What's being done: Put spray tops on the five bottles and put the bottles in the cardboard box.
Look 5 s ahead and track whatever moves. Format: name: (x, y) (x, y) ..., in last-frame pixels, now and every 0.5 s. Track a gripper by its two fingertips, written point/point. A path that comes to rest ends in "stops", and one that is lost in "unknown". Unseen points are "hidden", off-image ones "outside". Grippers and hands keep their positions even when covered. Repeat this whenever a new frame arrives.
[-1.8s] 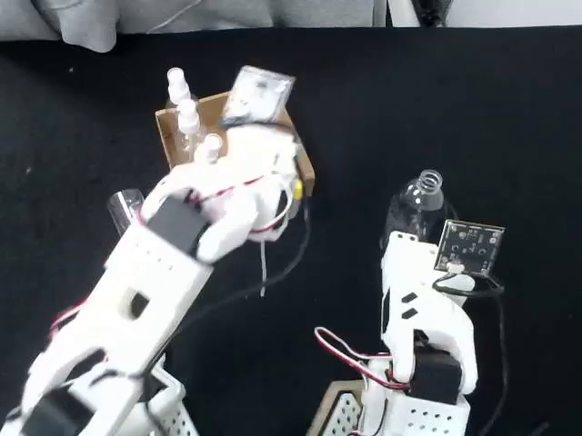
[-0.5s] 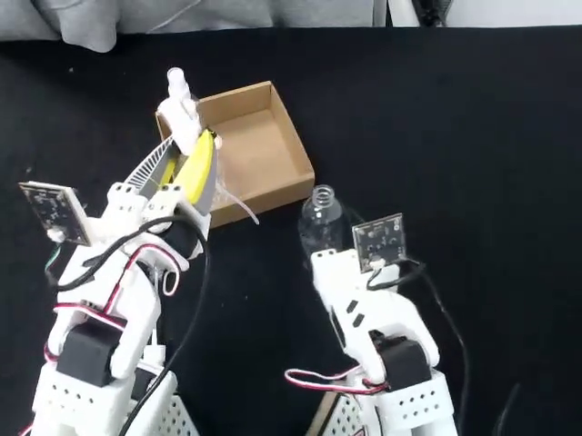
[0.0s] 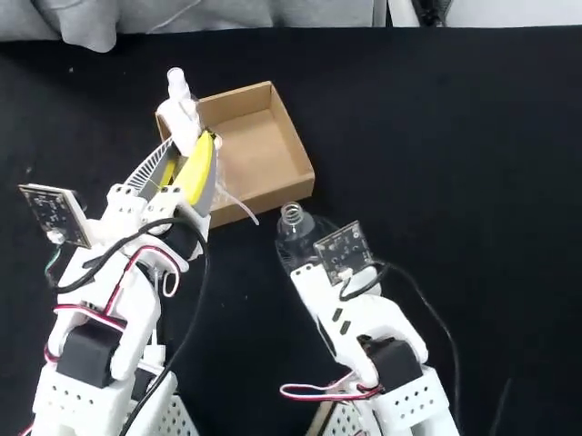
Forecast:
clear plastic bottle: (299, 243) (290, 249) (288, 250) (287, 251) (287, 250) (287, 250) (286, 249) (284, 245) stops
white spray top with tube: (195, 150) (197, 151) (215, 158) (220, 160) (222, 160) (226, 162) (240, 171) (253, 184) (271, 201) (271, 203) (272, 207)
left gripper: (178, 136)/(208, 131) (181, 137)/(212, 133) (198, 143)/(230, 139) (203, 145)/(235, 141) (205, 145)/(236, 141) (210, 147)/(240, 143) (224, 155)/(255, 153) (236, 169)/(266, 169) (256, 184)/(285, 189) (254, 186)/(285, 190) (251, 185)/(285, 190)
right gripper: (276, 243)/(315, 217) (268, 250)/(302, 220) (266, 252)/(301, 222) (266, 253)/(300, 223) (265, 252)/(300, 222) (264, 251)/(299, 221) (264, 250)/(299, 219) (262, 244)/(298, 219) stops

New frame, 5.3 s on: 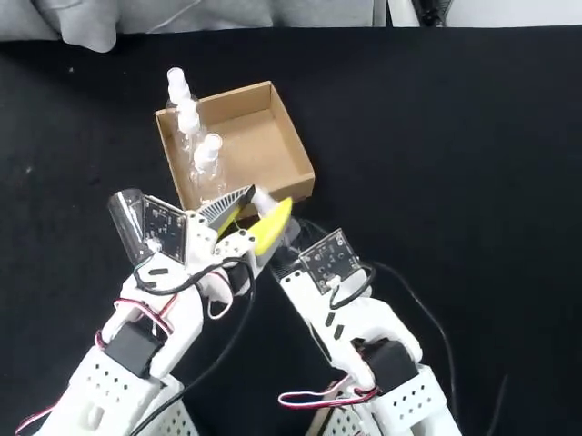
clear plastic bottle: (286, 243) (286, 243) (286, 241) (287, 239) (288, 238) (289, 237) (289, 236) (287, 235) (285, 234) (292, 228) (298, 224)
white spray top with tube: (276, 216) (276, 216) (276, 215) (275, 212) (279, 212) (284, 213) (288, 215) (294, 218) (291, 217) (294, 212) (300, 209)
left gripper: (254, 185)/(291, 198) (253, 186)/(293, 201) (206, 163)/(246, 163) (194, 164)/(234, 163) (214, 172)/(254, 176) (231, 180)/(272, 189) (238, 183)/(278, 195) (245, 186)/(285, 201) (242, 192)/(282, 208) (194, 185)/(237, 193) (116, 182)/(160, 175)
right gripper: (263, 243)/(298, 219) (262, 242)/(298, 216) (261, 240)/(298, 213) (260, 236)/(298, 208) (261, 236)/(299, 208) (261, 236)/(300, 207) (263, 236)/(302, 208) (264, 238)/(303, 209) (264, 238)/(302, 209) (270, 232)/(309, 204) (276, 227)/(316, 201)

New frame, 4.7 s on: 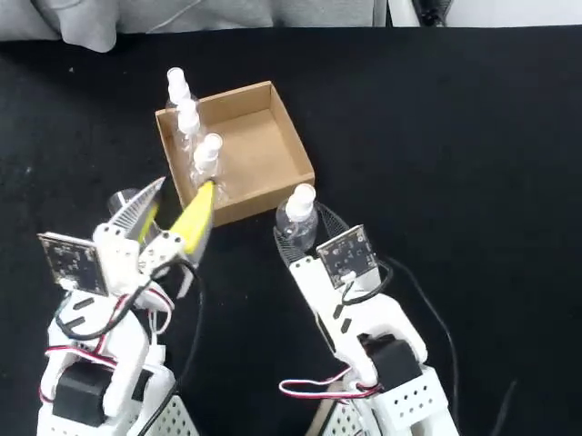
clear plastic bottle: (296, 224) (299, 223) (299, 224) (299, 228) (310, 228) (318, 221) (326, 191) (311, 158) (291, 132) (272, 105) (266, 104)
white spray top with tube: (298, 210) (301, 209) (301, 210) (301, 213) (313, 210) (321, 204) (334, 179) (314, 132) (295, 101) (276, 70) (269, 68)
left gripper: (166, 177)/(211, 181) (83, 185)/(125, 172) (64, 213)/(102, 194) (77, 232)/(114, 213) (78, 228)/(115, 212) (75, 223)/(112, 205) stops
right gripper: (275, 228)/(315, 202) (276, 226)/(317, 201) (277, 227)/(317, 201) (277, 231)/(317, 205) (289, 229)/(329, 205) (296, 222)/(339, 199) (300, 191)/(353, 170) (286, 155)/(333, 129) (270, 132)/(312, 111) (254, 109)/(291, 94) (249, 105)/(285, 91)

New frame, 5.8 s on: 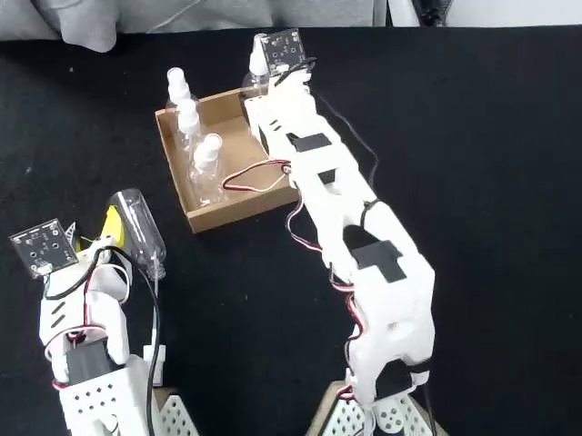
left gripper: (75, 223)/(112, 205) (75, 223)/(112, 205) (75, 223)/(112, 205) (75, 223)/(112, 205) (75, 223)/(112, 205) (75, 223)/(112, 205) (63, 228)/(99, 209) (50, 233)/(85, 212) (40, 239)/(75, 216) (33, 245)/(67, 221) (25, 252)/(58, 225)
right gripper: (241, 98)/(276, 88) (240, 98)/(276, 89) (241, 99)/(276, 90) (241, 103)/(278, 92) (241, 112)/(281, 94) (246, 120)/(283, 100) (254, 121)/(292, 102) (263, 121)/(302, 104) (246, 141)/(289, 116) (211, 173)/(262, 134) (176, 205)/(236, 152)

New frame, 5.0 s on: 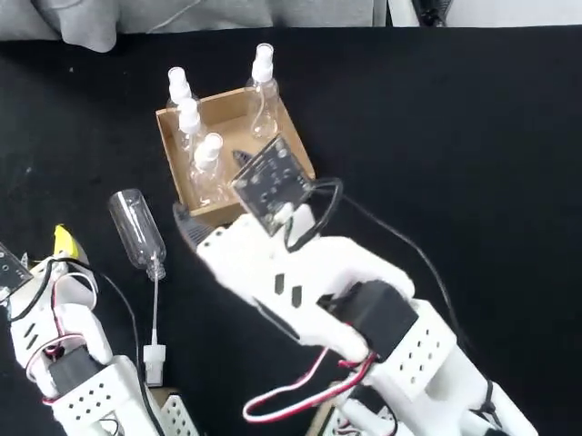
clear plastic bottle: (138, 232) (138, 232) (138, 232) hidden hidden hidden (139, 233) (143, 230) (143, 222) (143, 210) (144, 198)
white spray top with tube: (155, 340) (155, 340) (155, 340) (155, 340) (155, 340) (155, 340) (157, 340) (165, 340) (168, 349) stops
left gripper: (25, 252)/(58, 225) (26, 253)/(59, 226) (28, 254)/(60, 227) (29, 257)/(61, 229) (26, 259)/(58, 231) (23, 262)/(55, 232) stops
right gripper: (176, 205)/(236, 152) (143, 223)/(189, 179) (115, 239)/(152, 203) (112, 242)/(155, 210) (116, 245)/(155, 214) (120, 247)/(156, 218) (124, 248)/(156, 222) (130, 243)/(159, 218) (129, 236)/(159, 210) (128, 224)/(161, 199) (127, 211)/(163, 188)

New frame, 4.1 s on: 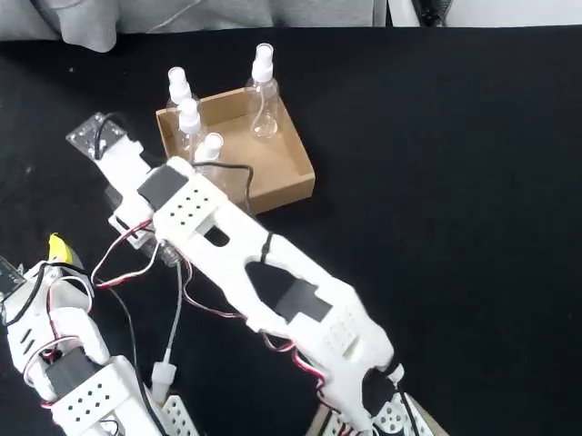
clear plastic bottle: (143, 221) (143, 208) (144, 195) (192, 198) (253, 204) (314, 210) (337, 220) (354, 237) (359, 244) (361, 249) (353, 277)
right gripper: (128, 234)/(158, 208) (127, 221)/(161, 197) (127, 208)/(164, 186) (174, 203)/(213, 193) (233, 201)/(274, 204) (293, 198)/(335, 216) (324, 203)/(355, 231) (345, 220)/(369, 250) (350, 226)/(372, 256) (350, 229)/(376, 263) (347, 229)/(382, 271)

